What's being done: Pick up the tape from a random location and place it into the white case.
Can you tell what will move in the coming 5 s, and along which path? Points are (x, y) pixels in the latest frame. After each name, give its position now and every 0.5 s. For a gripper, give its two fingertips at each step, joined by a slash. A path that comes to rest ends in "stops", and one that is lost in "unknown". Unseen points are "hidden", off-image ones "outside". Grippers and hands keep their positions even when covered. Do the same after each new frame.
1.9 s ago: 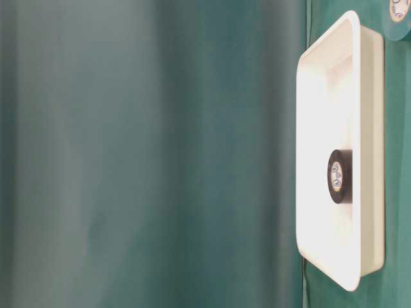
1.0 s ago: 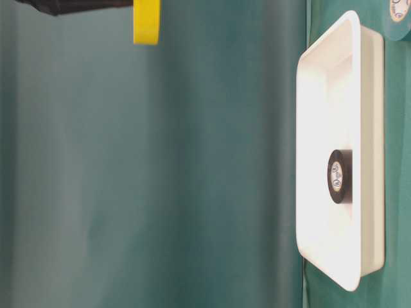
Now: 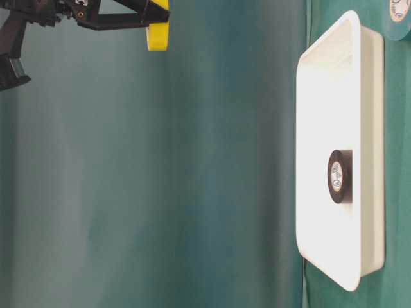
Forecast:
yellow tape roll: (158, 16) (168, 48) (168, 110) (192, 119) (244, 116) (302, 110) (337, 107) (339, 107) stops
right gripper: (170, 15)/(166, 17) (179, 48)/(176, 48) (179, 113)/(176, 110) (206, 121)/(202, 118) (261, 118)/(255, 114) (321, 112)/(314, 109) (358, 109)/(347, 105) (360, 109)/(345, 104) (362, 109)/(344, 104) (354, 112)/(336, 106) (310, 108)/(297, 104)

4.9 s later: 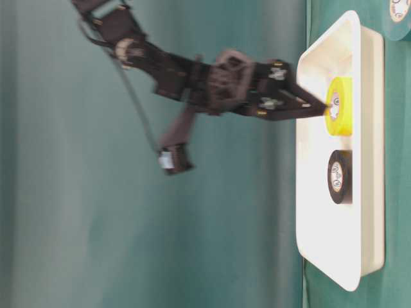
right gripper: (328, 109)/(313, 105) (251, 103)/(243, 103) (190, 98)/(186, 103) (190, 103)/(183, 109) (190, 107)/(180, 114) (172, 73)/(164, 86) (149, 31)/(145, 49) outside outside outside outside

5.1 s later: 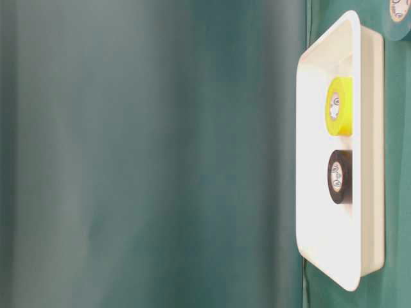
left gripper: outside outside outside (94, 255)/(79, 291) (94, 209)/(80, 245) (136, 237)/(131, 285) (174, 251)/(173, 305) (184, 252)/(187, 307) (240, 253)/(261, 307) (331, 258)/(357, 307) (410, 262)/(410, 307)

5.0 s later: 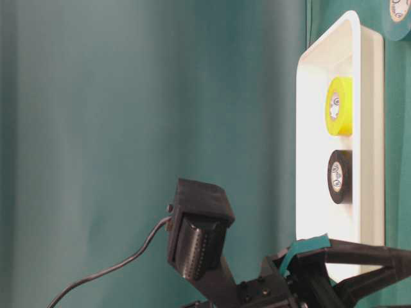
white tape roll: hidden hidden hidden hidden hidden (183, 243) (112, 243) (22, 248) (18, 252) (24, 252) (75, 246)
left gripper: (410, 262)/(410, 307) outside outside outside outside (191, 241)/(199, 267) (115, 242)/(119, 268) (23, 248)/(17, 274) (18, 253)/(13, 279) (25, 253)/(19, 280) (77, 244)/(77, 262)

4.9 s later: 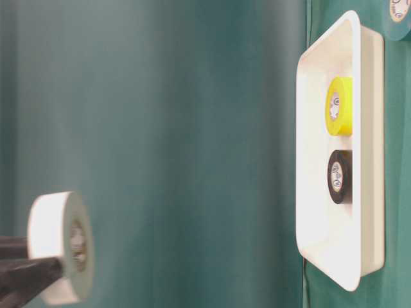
white tape roll: (61, 248) (131, 240) (138, 240) (150, 195) (170, 179) (243, 182) (301, 184) (314, 184) (328, 183) (333, 182) (333, 182)
left gripper: (63, 246)/(62, 267) (135, 238)/(137, 241) (143, 235)/(144, 237) (156, 189)/(158, 189) (175, 174)/(179, 173) (252, 177)/(257, 175) (312, 179)/(319, 177) (320, 179)/(329, 178) (318, 180)/(333, 178) (317, 180)/(336, 177) (300, 182)/(317, 181)

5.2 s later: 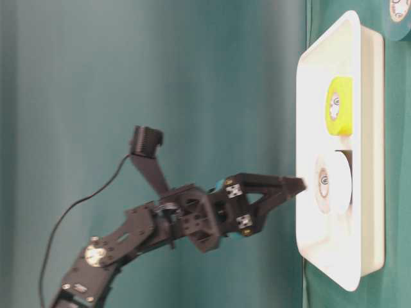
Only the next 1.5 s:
left gripper: (291, 184)/(306, 184) (249, 187)/(260, 187) (208, 190)/(215, 190) (182, 191)/(187, 191)

